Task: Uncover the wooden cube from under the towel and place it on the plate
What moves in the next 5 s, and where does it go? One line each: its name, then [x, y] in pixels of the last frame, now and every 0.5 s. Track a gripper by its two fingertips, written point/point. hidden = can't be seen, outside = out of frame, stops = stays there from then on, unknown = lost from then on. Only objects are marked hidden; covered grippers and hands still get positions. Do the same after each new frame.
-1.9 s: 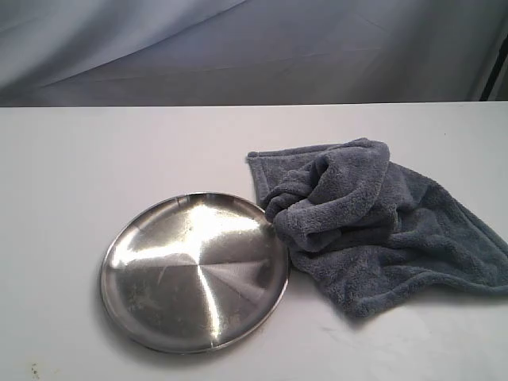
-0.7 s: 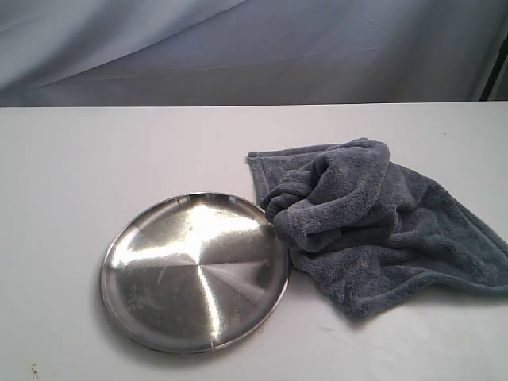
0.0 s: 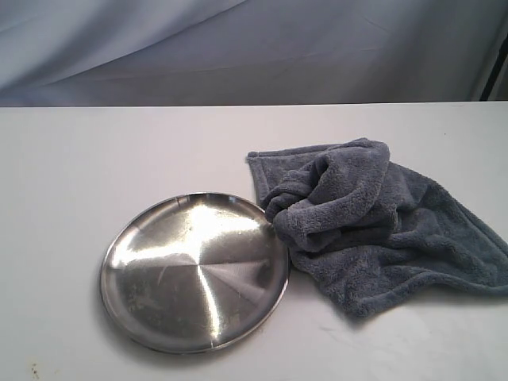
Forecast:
robot's left gripper: outside outside outside outside [25, 145]/[25, 145] [189, 187]/[189, 187] [340, 235]/[340, 235] [496, 231]/[496, 231] outside [346, 102]/[346, 102] [309, 163]/[309, 163]

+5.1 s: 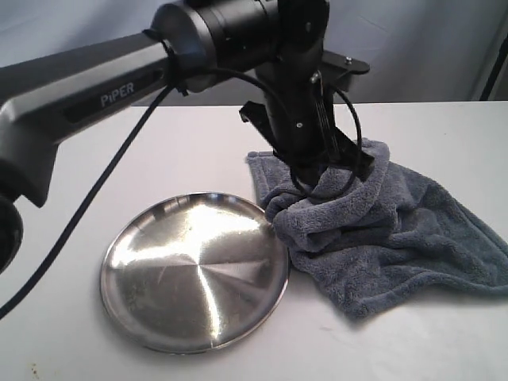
grey towel: [375, 225] [375, 225] [375, 225] [375, 225] [375, 225] [375, 225] [375, 225] [376, 225] [376, 219] [380, 184] [379, 144]
robot's left gripper: [315, 185]/[316, 185] [465, 278]/[465, 278] [413, 214]/[413, 215] [319, 189]/[319, 189] [311, 214]/[311, 214] [285, 215]/[331, 247] [291, 219]/[326, 243] [314, 211]/[316, 212] [339, 135]/[341, 136] [377, 18]/[380, 19] outside

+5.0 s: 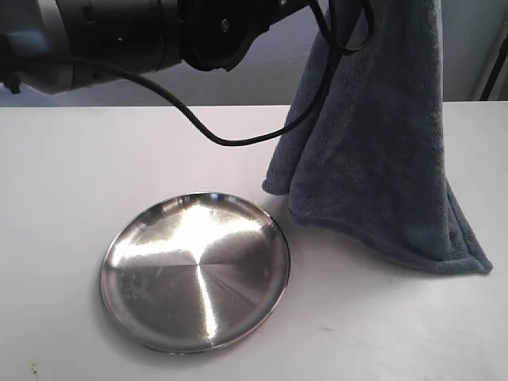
grey towel: [379, 144] [428, 180] [445, 215] [452, 249] [454, 256] stops
robot's left gripper: outside outside outside outside outside [481, 170]/outside [350, 154]/[436, 176] [345, 220]/[425, 242] [365, 248]/[430, 262] [396, 252]/[401, 253] [375, 224]/[432, 240]

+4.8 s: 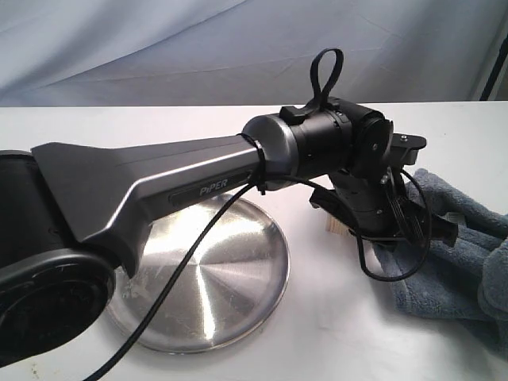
robot's left gripper: [392, 248]/[401, 250] [378, 254]/[416, 264] [470, 285]/[473, 285] [430, 293]/[488, 313] [422, 266]/[502, 300] [350, 161]/[422, 192] [280, 165]/[332, 182] [328, 184]/[398, 202] [337, 161]/[402, 178] [348, 160]/[413, 174] [337, 175]/[397, 195]

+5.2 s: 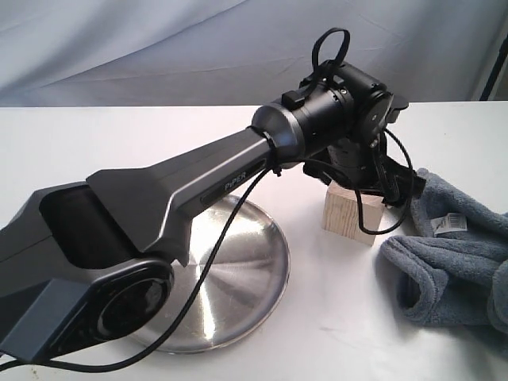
wooden cube: [358, 202] [357, 203] [356, 199] [353, 194] [349, 166] [344, 144] [329, 148] [286, 164] [238, 185] [211, 220] [205, 247]
robot's left gripper: [333, 185]/[392, 205] [330, 197]/[387, 218] [330, 205]/[383, 225] [331, 204]/[383, 224] [331, 159]/[387, 179] [311, 149]/[366, 173] [308, 129]/[365, 151] [250, 165]/[304, 188] [210, 183]/[263, 209] [185, 218]/[237, 246] [183, 249]/[233, 277]

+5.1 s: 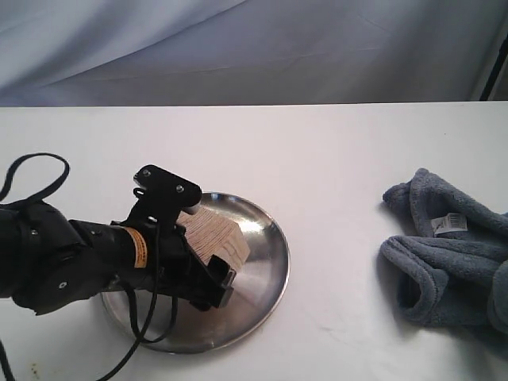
wooden cube: [205, 252] [196, 252] [188, 252] stops
robot's left gripper: [185, 251]/[234, 280] [188, 259]/[235, 286] [171, 250]/[217, 276] [166, 247]/[223, 278] [154, 200]/[218, 231] [183, 179]/[188, 182] [179, 201]/[179, 201] [162, 153]/[162, 153] [72, 137]/[72, 137] outside outside

